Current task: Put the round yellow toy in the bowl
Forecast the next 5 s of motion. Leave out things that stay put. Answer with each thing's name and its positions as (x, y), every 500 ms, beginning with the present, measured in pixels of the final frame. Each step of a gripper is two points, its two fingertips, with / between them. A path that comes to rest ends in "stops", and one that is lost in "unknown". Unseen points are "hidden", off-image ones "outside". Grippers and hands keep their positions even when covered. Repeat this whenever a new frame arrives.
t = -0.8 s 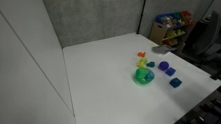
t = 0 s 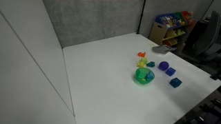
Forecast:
gripper: outside outside (200, 44)/(195, 49) (181, 47)/(174, 51) (169, 49)/(161, 52) (165, 51)/(156, 53) (161, 53)/(153, 55) (155, 56)/(146, 58) (150, 58)/(142, 60) (148, 62)/(140, 64) (145, 65)/(139, 66)

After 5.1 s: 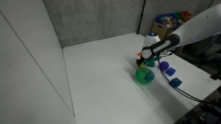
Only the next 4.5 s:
yellow spiky round toy: (141, 64) (141, 61) (147, 64) (153, 66) (155, 71) (153, 75) (149, 77) (146, 77) stops
gripper: (144, 65)/(139, 67) (143, 63)/(139, 64) (149, 61)/(145, 62) (155, 67)/(152, 68) (159, 73)/(156, 75) (156, 77)/(153, 79) (155, 72)/(151, 78) (158, 64)/(153, 68) (171, 50)/(164, 54) (189, 38)/(182, 42)

